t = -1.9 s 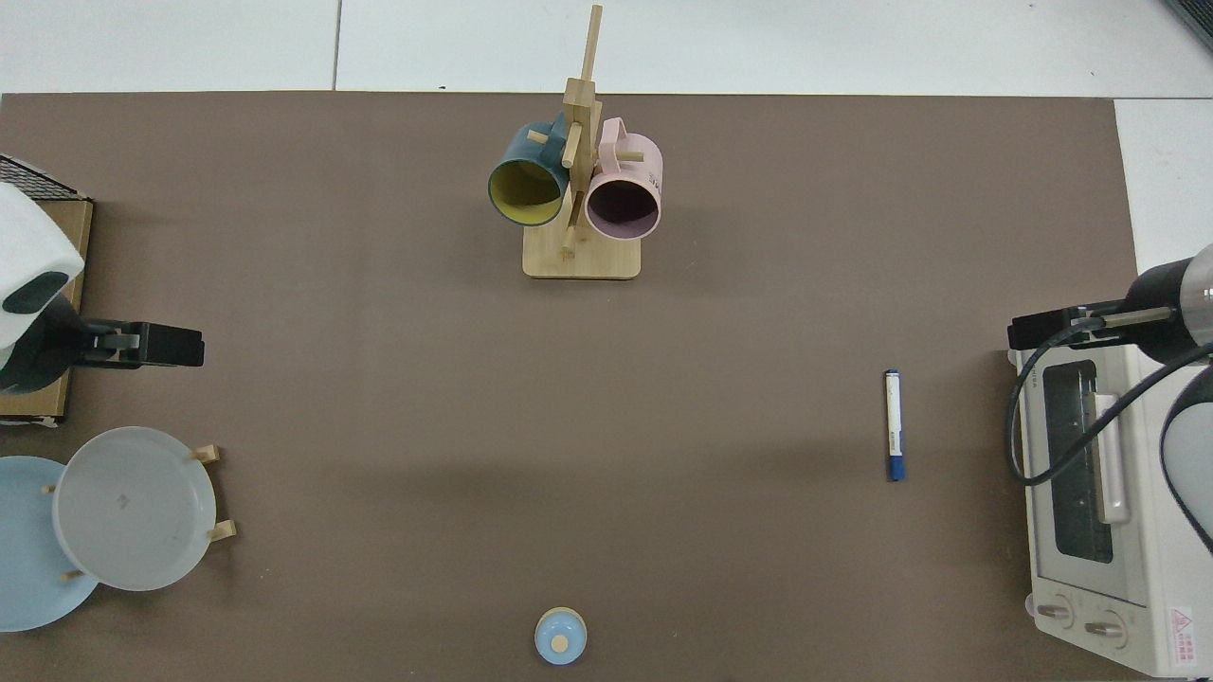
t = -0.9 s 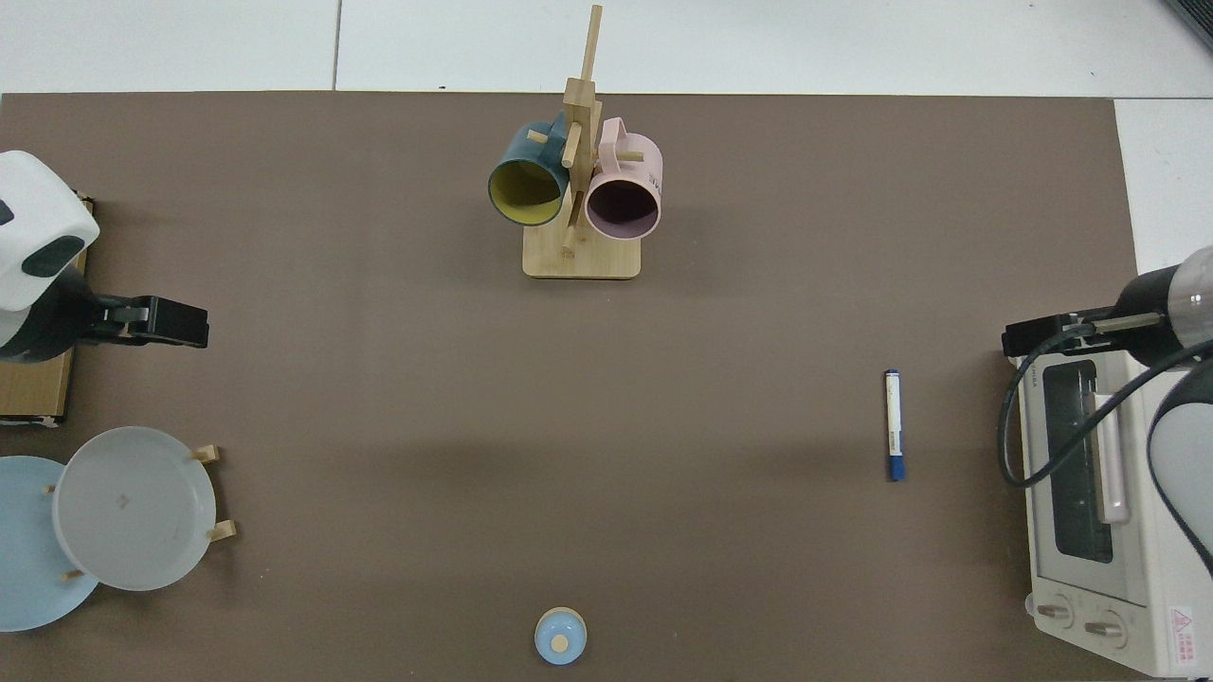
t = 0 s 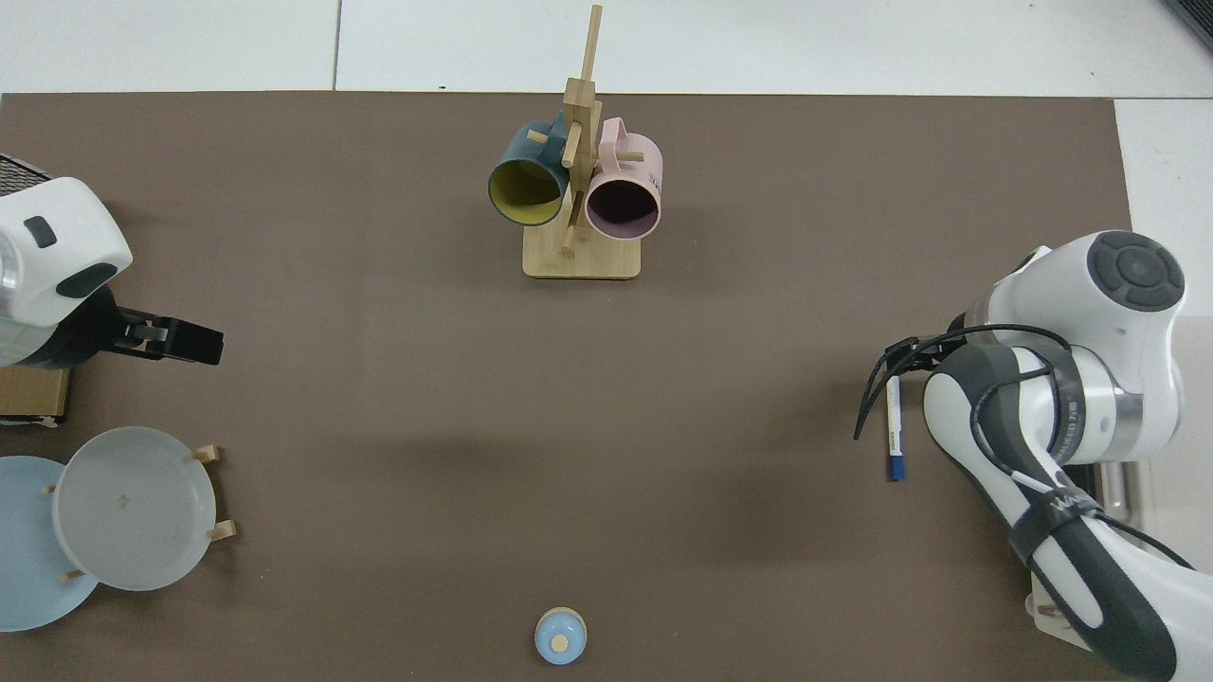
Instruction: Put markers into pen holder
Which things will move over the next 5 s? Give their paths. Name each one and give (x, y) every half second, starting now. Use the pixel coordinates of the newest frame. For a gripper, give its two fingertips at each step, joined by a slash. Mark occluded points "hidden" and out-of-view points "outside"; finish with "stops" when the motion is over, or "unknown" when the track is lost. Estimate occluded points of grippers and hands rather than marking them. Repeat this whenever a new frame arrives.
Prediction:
white marker with blue cap: (895, 424) (895, 424) (895, 424) (899, 424) (898, 423) (860, 411) (718, 381) (604, 329) (501, 304) (508, 298) (504, 309)
robot's left gripper: (214, 354)/(119, 339) (203, 369)/(122, 325) (201, 380)/(133, 319) (202, 386)/(146, 316) (210, 399)/(161, 324) (218, 399)/(193, 311) (311, 410)/(294, 319) (384, 412)/(351, 321) (445, 417)/(399, 319) (452, 408)/(395, 311) (498, 377)/(448, 287)
robot's right gripper: (966, 367)/(896, 370) (944, 381)/(878, 382) (936, 384)/(871, 383) (910, 386)/(887, 386) (904, 385)/(892, 385) (881, 375)/(869, 371) (743, 360)/(733, 347) (642, 313)/(637, 296) (557, 310)/(555, 292) (562, 306)/(559, 289) (552, 315)/(549, 298)

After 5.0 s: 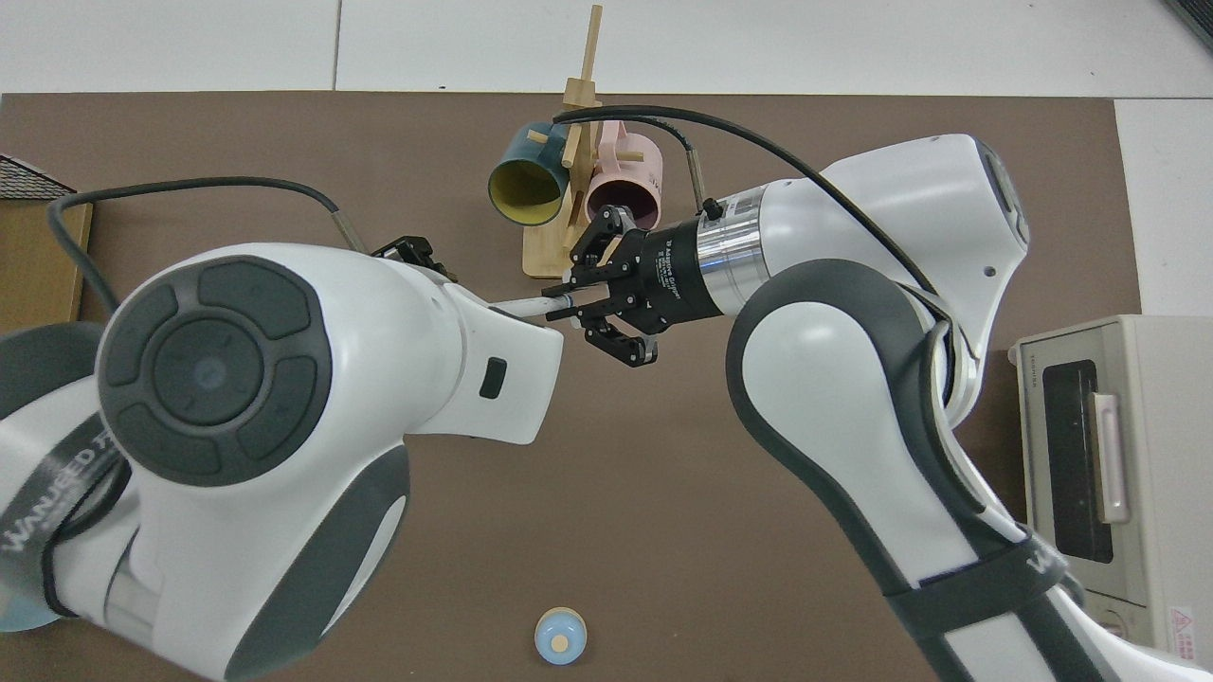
white marker with blue cap: (504, 309) (502, 312) (486, 317) (374, 319) (183, 329) (24, 354) hidden hidden hidden hidden hidden
robot's left gripper: (498, 377)/(448, 287) (500, 340)/(484, 309) (498, 334)/(488, 316) (382, 339)/(371, 321) (159, 346)/(150, 329) outside outside outside outside outside outside
robot's right gripper: (552, 315)/(549, 298) (554, 319)/(550, 302) (556, 322)/(551, 299) (669, 379)/(607, 311) (908, 315)/(819, 304) (1028, 278)/(933, 295) (1088, 324)/(989, 345) (1083, 326)/(985, 346) (1084, 326)/(986, 346) (1092, 326)/(994, 345) (1143, 329)/(1043, 340)

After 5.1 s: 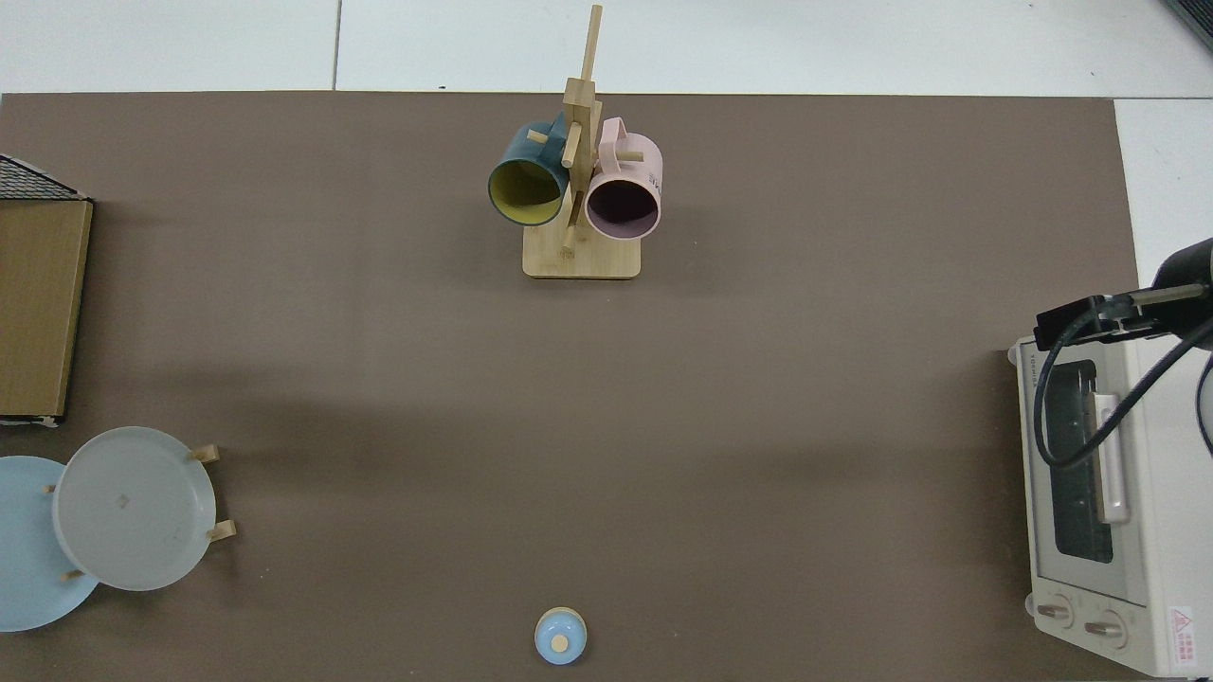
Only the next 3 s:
robot's left gripper: outside (20, 353)/outside (172, 332)/(83, 309) (195, 317)/(99, 312) (178, 324)/(80, 325) stops
robot's right gripper: (1143, 329)/(1044, 340) (1132, 329)/(1033, 341) (1135, 329)/(1036, 341) (1105, 436)/(1012, 450) (1094, 412)/(1003, 424) stops

